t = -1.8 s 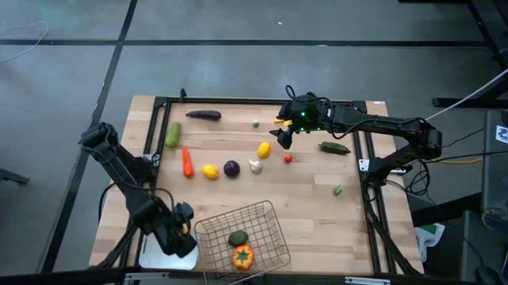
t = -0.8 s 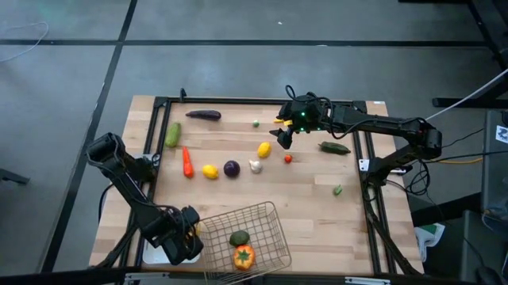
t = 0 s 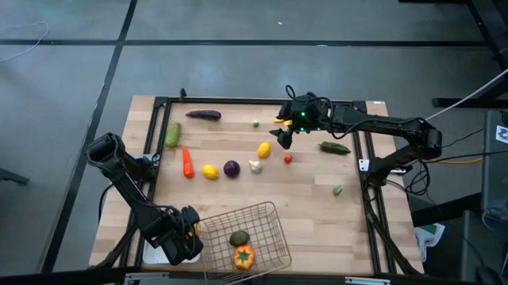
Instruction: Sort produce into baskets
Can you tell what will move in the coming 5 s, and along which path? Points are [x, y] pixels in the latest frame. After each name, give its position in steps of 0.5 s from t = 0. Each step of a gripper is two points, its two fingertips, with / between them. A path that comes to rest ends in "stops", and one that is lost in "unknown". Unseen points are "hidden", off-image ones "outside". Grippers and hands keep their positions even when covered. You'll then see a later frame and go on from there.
yellow bell pepper: [190, 230] hidden [183, 241] stops
robot's left gripper: [187, 226]/[197, 240] [186, 225]/[198, 242] [185, 222]/[197, 237] [196, 196]/[212, 205] [179, 168]/[198, 175] [178, 163]/[196, 168] [180, 169]/[197, 173] [182, 171]/[195, 175] [188, 176]/[194, 178] [198, 177]/[203, 178] [194, 187]/[199, 187]
robot's right gripper: [270, 131]/[277, 118] [270, 131]/[277, 117] [270, 131]/[277, 118] [270, 131]/[277, 117] [270, 131]/[277, 117] [270, 130]/[276, 117] [271, 131]/[277, 117] [294, 119]/[301, 103] [317, 121]/[325, 105] [310, 135]/[317, 121] [309, 138]/[317, 124]

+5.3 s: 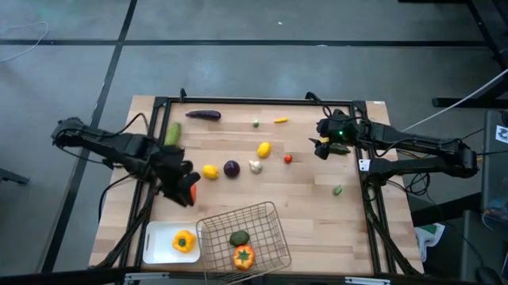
long red pepper: [192, 188] [178, 222] [183, 229] [189, 235] [189, 235] [194, 238] stops
robot's left gripper: [186, 208]/[191, 207] [172, 238]/[178, 237] [185, 253]/[191, 252] [182, 250]/[188, 251] [181, 249]/[187, 250] [185, 254]/[191, 255] [183, 251]/[190, 253] [182, 249]/[189, 251] [182, 252]/[192, 254] [206, 244]/[213, 244] [227, 205]/[232, 203]

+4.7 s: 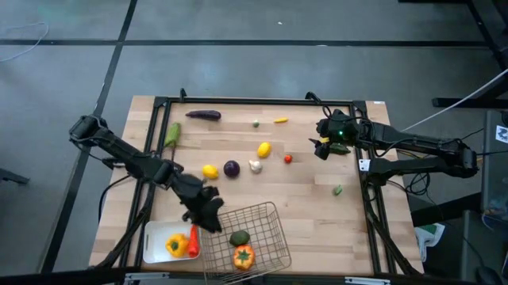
robot's left gripper: [216, 232]/[222, 231] [236, 184]/[239, 182] [238, 130]/[241, 131] [230, 101]/[234, 105] [228, 87]/[232, 93] [217, 102]/[218, 110] [217, 107]/[218, 115] [213, 106]/[214, 113] [211, 111]/[212, 118] [210, 113]/[210, 120] [210, 118]/[210, 125]

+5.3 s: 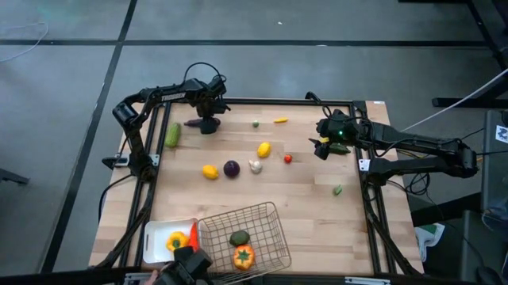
long purple eggplant: [202, 123] [202, 124] [205, 129] [206, 131] [207, 132] [207, 132] [207, 132] [207, 132] [207, 131] [207, 135] [210, 127]
robot's left gripper: [211, 118]/[212, 125] [210, 118]/[212, 125] [214, 121]/[217, 128] [215, 123]/[219, 130] [215, 122]/[218, 129] [216, 123]/[219, 130] [216, 122]/[220, 131] [216, 121]/[220, 130] [218, 123]/[222, 133] [216, 128]/[218, 135] [219, 121]/[221, 128]

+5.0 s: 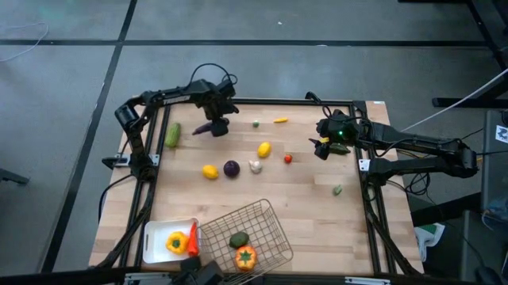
long purple eggplant: [210, 127] [202, 153] [194, 180] [182, 211] [174, 242] [173, 250] [162, 238] [160, 232] [160, 232] [164, 233] [169, 233]
robot's left gripper: [219, 121]/[221, 128] [211, 137]/[214, 144] [207, 167]/[211, 175] [195, 199]/[200, 208] [186, 228]/[195, 233] [184, 235]/[193, 240] [172, 223]/[179, 230] [172, 219]/[177, 228] [172, 221]/[177, 229] [170, 223]/[177, 235] [175, 221]/[182, 233]

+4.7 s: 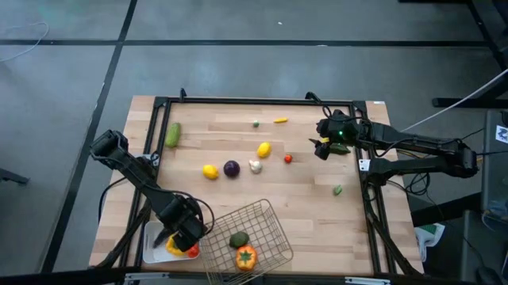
dark green pepper: [335, 148] [335, 148] [335, 148] [335, 148] [335, 148] [332, 148] [317, 149] [302, 150] [290, 159] [280, 167] [279, 167]
robot's left gripper: [170, 224]/[178, 236] [179, 218]/[186, 229] [190, 206]/[195, 217] [206, 180]/[211, 191] [229, 169]/[232, 180] [242, 167]/[245, 178] [256, 160]/[260, 171] [272, 160]/[276, 171] [277, 159]/[279, 171] [277, 160]/[278, 170] [275, 164]/[276, 169]
robot's right gripper: [309, 139]/[317, 124] [310, 138]/[317, 124] [322, 142]/[328, 129] [327, 148]/[332, 135] [327, 153]/[332, 141] [327, 151]/[330, 144] [313, 149]/[316, 143] [296, 154]/[297, 147] [288, 165]/[286, 157] [281, 171]/[279, 163] [280, 170]/[279, 162]

